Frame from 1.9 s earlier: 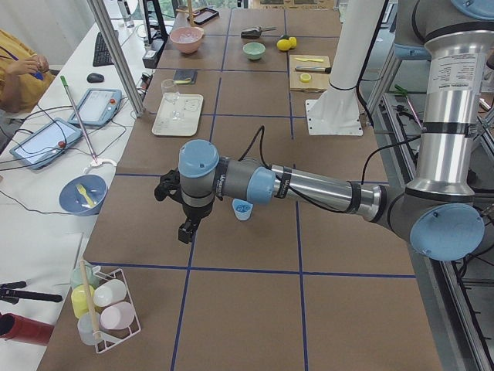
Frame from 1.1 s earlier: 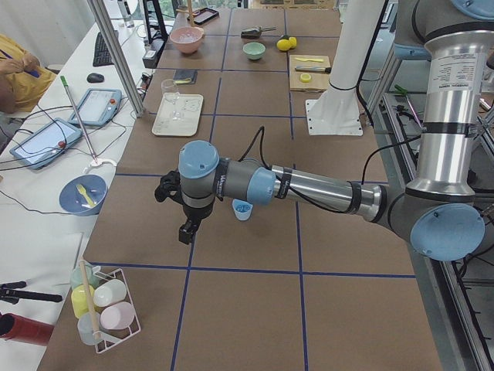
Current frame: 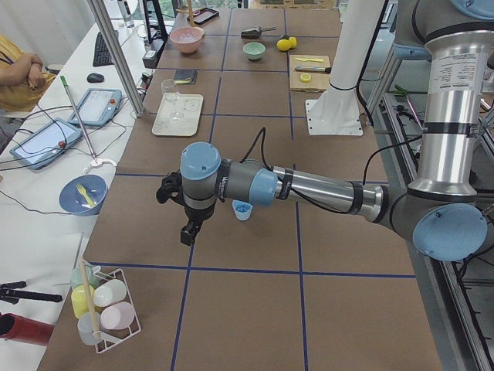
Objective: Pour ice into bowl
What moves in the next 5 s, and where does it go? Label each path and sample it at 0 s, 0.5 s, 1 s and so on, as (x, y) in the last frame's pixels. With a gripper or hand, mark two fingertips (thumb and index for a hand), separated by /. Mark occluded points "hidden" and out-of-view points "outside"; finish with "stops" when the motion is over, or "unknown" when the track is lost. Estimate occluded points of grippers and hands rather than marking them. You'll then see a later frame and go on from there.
green bowl: (254, 51) (254, 51) (254, 51) (254, 51) (254, 51) (254, 51) (251, 52) (247, 57) (244, 74) (247, 95) (249, 116)
hand on the left: (37, 57)/(42, 65) (30, 54)/(35, 61) (22, 52)/(27, 59) (15, 51)/(20, 56) outside outside outside outside (10, 49)/(15, 53) (13, 52)/(18, 57) (16, 55)/(21, 61)
hand on the right: (32, 79)/(33, 88) (29, 74)/(31, 83) (28, 68)/(29, 77) (27, 64)/(27, 72) (26, 65)/(26, 72) (26, 66)/(24, 73) (27, 66)/(26, 74) (27, 66)/(27, 75) (25, 65)/(26, 73) (25, 65)/(23, 72) (25, 64)/(21, 70)
robot's left gripper: (192, 242)/(207, 217) (192, 242)/(207, 218) (192, 241)/(207, 217) (192, 241)/(207, 217) (192, 241)/(207, 217) (192, 240)/(207, 216) (192, 239)/(207, 215) (190, 227)/(208, 206) (192, 217)/(210, 197) (195, 206)/(213, 188) (204, 191)/(219, 174)
robot's right gripper: (240, 8)/(241, 3) (242, 15)/(242, 10) (246, 28)/(245, 23) (249, 40)/(248, 35) (253, 46)/(252, 41) (252, 50)/(252, 47) (251, 49)/(251, 49) (249, 55)/(249, 55) (247, 74)/(247, 74) (253, 97)/(253, 96) (254, 116)/(254, 116)

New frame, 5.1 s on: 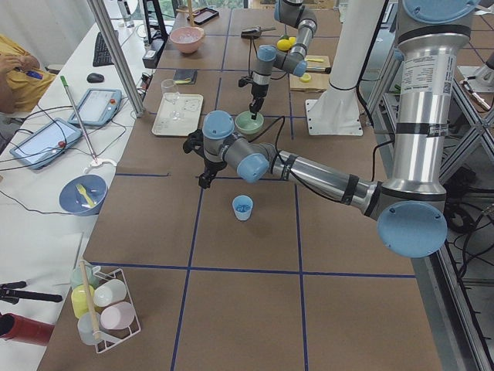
robot's left gripper: (207, 187)/(222, 169) (218, 187)/(227, 168) (238, 203)/(244, 184) (247, 207)/(251, 188) (253, 219)/(255, 199) (249, 220)/(250, 200) (247, 222)/(248, 203) (246, 220)/(248, 202) (239, 218)/(242, 200) (232, 217)/(234, 199) (228, 218)/(230, 202)
robot's right gripper: (254, 119)/(255, 118) (250, 114)/(253, 111) (243, 100)/(251, 95) (242, 98)/(250, 93) (242, 97)/(250, 92) stops

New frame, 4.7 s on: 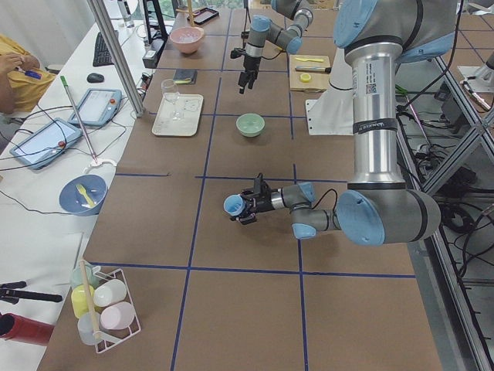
light blue cup: (235, 206) (232, 206) (230, 194) (232, 172) (236, 146) (240, 134) (241, 134) (242, 133) (242, 127) (242, 124) (242, 121)
robot's left gripper: (230, 218)/(232, 201) (227, 216)/(228, 202) (224, 204)/(227, 191) (223, 183)/(228, 172) (230, 150)/(237, 142) (231, 133)/(239, 128) (230, 129)/(239, 130) (233, 129)/(241, 135) (235, 123)/(242, 132) (234, 119)/(240, 131) (234, 115)/(240, 128)
robot's right gripper: (242, 94)/(250, 89) (242, 94)/(250, 89) (241, 93)/(249, 89) (242, 91)/(250, 87) (241, 86)/(249, 82) (239, 83)/(248, 79) (237, 75)/(246, 72) (238, 70)/(246, 66) (236, 68)/(245, 64) (233, 64)/(242, 61) (232, 63)/(241, 60)

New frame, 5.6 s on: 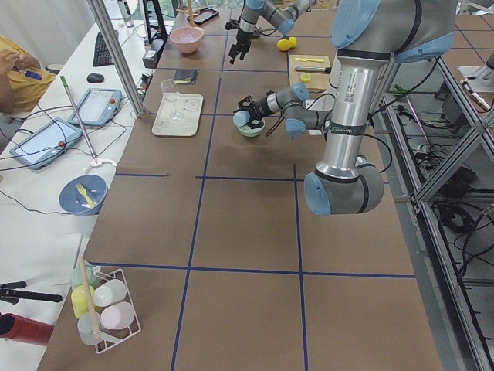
light blue cup: (242, 118) (242, 126) (243, 133) (242, 141) (240, 152) (241, 167) (242, 182) (243, 192) (244, 201) (244, 205) (244, 209)
robot's left gripper: (234, 114)/(240, 126) (233, 121)/(242, 130) (234, 136)/(242, 136) (233, 145)/(238, 141) (233, 158)/(235, 150) (237, 177)/(237, 167) (237, 192)/(236, 180) (238, 203)/(236, 191) (239, 212)/(237, 199) (239, 219)/(237, 206) (239, 220)/(237, 207)

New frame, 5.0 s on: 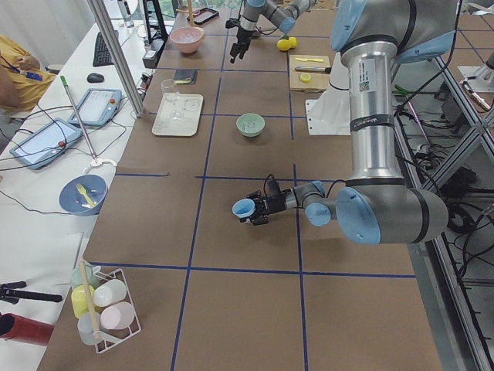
robot's left gripper: (239, 220)/(237, 207) (240, 220)/(238, 206) (244, 220)/(241, 203) (250, 222)/(248, 205) (257, 219)/(260, 201) (265, 220)/(272, 202) (274, 227)/(288, 212) (271, 240)/(289, 228) (252, 250)/(271, 239) (211, 253)/(231, 238) (197, 247)/(217, 232)
robot's right gripper: (233, 63)/(240, 59) (233, 63)/(241, 59) (233, 63)/(241, 59) (233, 63)/(241, 59) (233, 63)/(240, 59) (232, 62)/(240, 59) (233, 62)/(241, 58) (238, 64)/(245, 61) (245, 73)/(252, 70) (252, 95)/(258, 90) (249, 112)/(254, 105)

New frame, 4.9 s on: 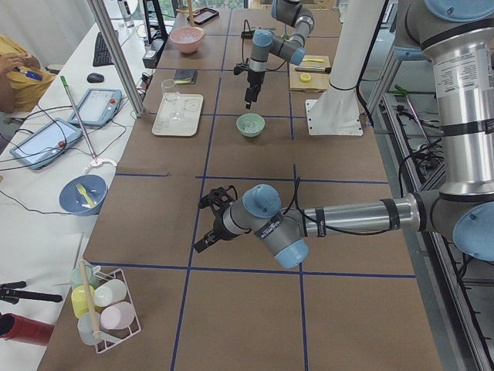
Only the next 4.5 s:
green bowl: (250, 125) (249, 122) (248, 119) (246, 115) (248, 93) (249, 69) (251, 49) (251, 51) stops
robot's right gripper: (249, 108)/(255, 102) (250, 121)/(255, 112) (253, 121)/(256, 116) (253, 109)/(253, 109) (255, 74)/(255, 74) (251, 53)/(251, 52) (253, 45)/(253, 45) (253, 47)/(253, 47) (253, 49)/(253, 49) (248, 45)/(249, 42)

